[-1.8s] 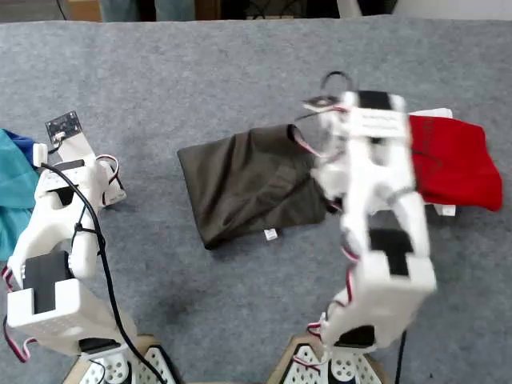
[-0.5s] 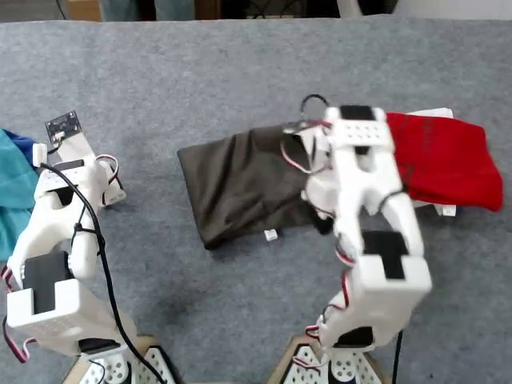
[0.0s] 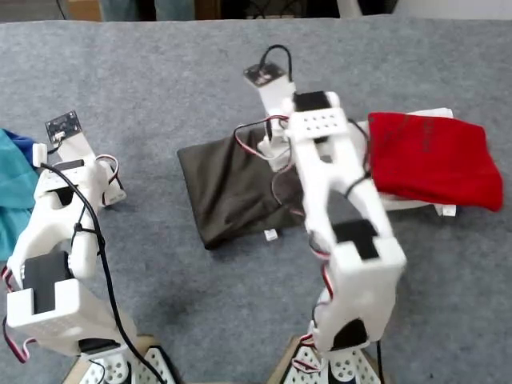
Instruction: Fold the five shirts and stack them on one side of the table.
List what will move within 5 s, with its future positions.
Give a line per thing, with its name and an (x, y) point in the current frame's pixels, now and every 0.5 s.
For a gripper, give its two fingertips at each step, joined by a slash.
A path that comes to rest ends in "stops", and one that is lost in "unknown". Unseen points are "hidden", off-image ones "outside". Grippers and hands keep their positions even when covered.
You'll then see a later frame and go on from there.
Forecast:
left gripper: (106, 207)/(101, 210) (106, 207)/(101, 210) (110, 206)/(103, 208) (175, 163)/(166, 163) (185, 162)/(176, 162) stops
right gripper: (294, 171)/(302, 169) (313, 216)/(321, 215) (342, 211)/(350, 211) (306, 148)/(314, 146) (308, 148)/(316, 147) (314, 165)/(322, 165) (319, 190)/(327, 190) (322, 226)/(330, 225) (324, 215)/(332, 214) (325, 208)/(333, 208) (337, 212)/(345, 212)

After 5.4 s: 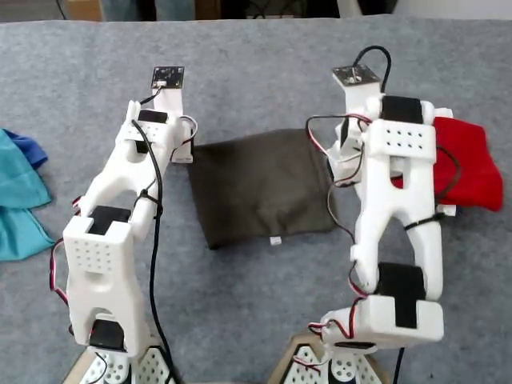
left gripper: (185, 162)/(176, 162) (170, 146)/(161, 147) (160, 151)/(150, 152) (158, 151)/(148, 152) (167, 148)/(153, 151) (204, 151)/(173, 160) (215, 154)/(184, 163) (208, 157)/(190, 163) (203, 159)/(195, 162) stops
right gripper: (345, 186)/(354, 186) (337, 210)/(352, 210) (315, 193)/(342, 204) (298, 205)/(325, 212) (303, 205)/(325, 211) (303, 205)/(325, 211) (301, 196)/(330, 206) (297, 182)/(339, 197) (295, 173)/(345, 194) (296, 187)/(344, 217) (298, 202)/(343, 239)

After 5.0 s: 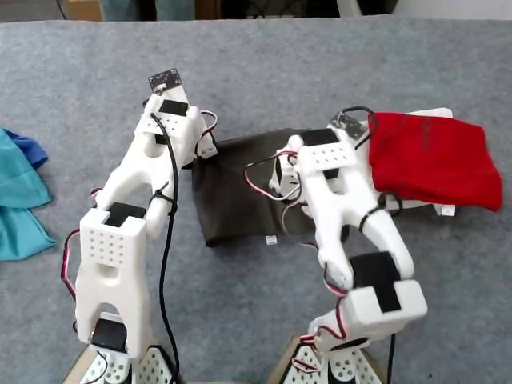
olive green shirt: (261, 186) (259, 185) (256, 183) (256, 183) (255, 184) (261, 170) (295, 143) (337, 137) (379, 131) (422, 126) (393, 133)
left gripper: (202, 159)/(194, 162) (202, 159)/(194, 162) (202, 161)/(195, 163) (202, 161)/(195, 163) (202, 161)/(195, 163) (207, 132)/(200, 134) (242, 110)/(235, 112) (282, 104)/(276, 107) (321, 98)/(316, 103) (360, 93)/(357, 98) (357, 99)/(354, 105)
right gripper: (298, 202)/(343, 239) (294, 210)/(334, 233) (295, 210)/(334, 230) (295, 212)/(315, 222) (295, 214)/(305, 218) (310, 196)/(319, 199) (346, 177)/(354, 181) (387, 173)/(395, 177) (429, 169)/(436, 174) (470, 166)/(477, 170) (470, 168)/(476, 173)

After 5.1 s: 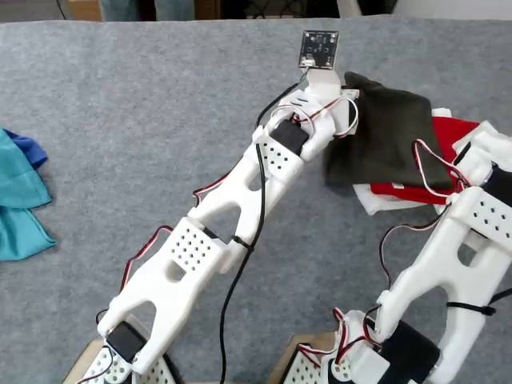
olive green shirt: (387, 134) (381, 136) (372, 134) stops
teal shirt: (18, 200) (18, 200) (18, 200) (18, 200) (18, 200) (18, 200) (18, 200) (29, 198) (70, 190) (173, 218) (173, 218)
left gripper: (357, 101)/(354, 106) (347, 92)/(323, 115) (294, 42)/(258, 70) (131, 55)/(91, 77) (60, 153)/(34, 174) (53, 229)/(20, 250) (66, 233)/(50, 248) (95, 226)/(87, 230) (215, 223)/(208, 226) (308, 201)/(266, 227) (132, 169)/(86, 186)
right gripper: (470, 169)/(476, 174) (469, 168)/(477, 175) (464, 166)/(484, 180) (406, 155)/(440, 175) (335, 169)/(370, 175) (291, 180)/(325, 178) (290, 182)/(324, 181) (296, 183)/(330, 183) (326, 176)/(359, 181) (339, 176)/(373, 180) (338, 184)/(372, 186)

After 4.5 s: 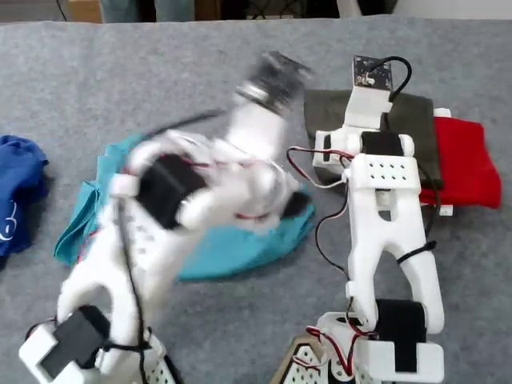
teal shirt: (173, 218) (173, 218) (173, 218) (173, 218) (173, 218) (173, 218) (173, 217) (175, 216) (171, 214) (165, 212) (159, 210)
left gripper: (308, 201)/(266, 227) (132, 169)/(86, 186) (128, 196)/(86, 213) (158, 170)/(120, 177) (164, 176)/(127, 178) (169, 181)/(135, 179) (169, 180)/(142, 176) (162, 170)/(147, 168) (147, 166)/(138, 165) (127, 166)/(118, 166) (104, 167)/(95, 168)
right gripper: (339, 176)/(373, 180) (338, 184)/(372, 186) (313, 207)/(346, 203) (310, 218)/(343, 213) (310, 218)/(343, 213) (310, 218)/(343, 213) (310, 218)/(343, 213) (310, 218)/(343, 213) (296, 222)/(328, 214) (272, 229)/(303, 217) (251, 232)/(280, 217)

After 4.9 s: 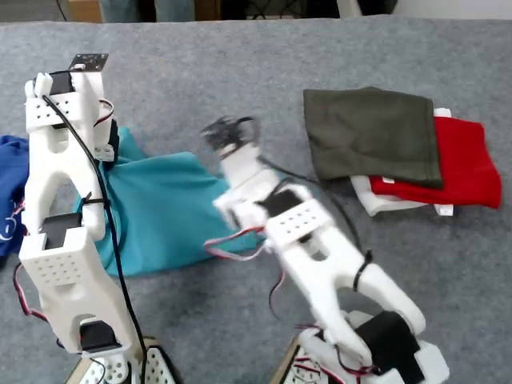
teal shirt: (160, 210) (153, 210) (146, 210) (137, 211) (126, 211) (110, 222) (104, 229) (100, 233) (98, 238) (101, 254) (119, 258)
left gripper: (111, 166)/(102, 166) (74, 171)/(66, 173) (37, 176)/(30, 180) (15, 179)/(8, 184) outside outside outside outside outside outside outside
right gripper: (253, 234)/(282, 219) (243, 223)/(271, 209) (233, 212)/(260, 198) (237, 197)/(263, 185) (262, 179)/(289, 168) (248, 189)/(273, 179) (235, 192)/(255, 185) (232, 194)/(242, 190) (233, 197)/(242, 193) (251, 190)/(259, 187) (287, 206)/(295, 203)

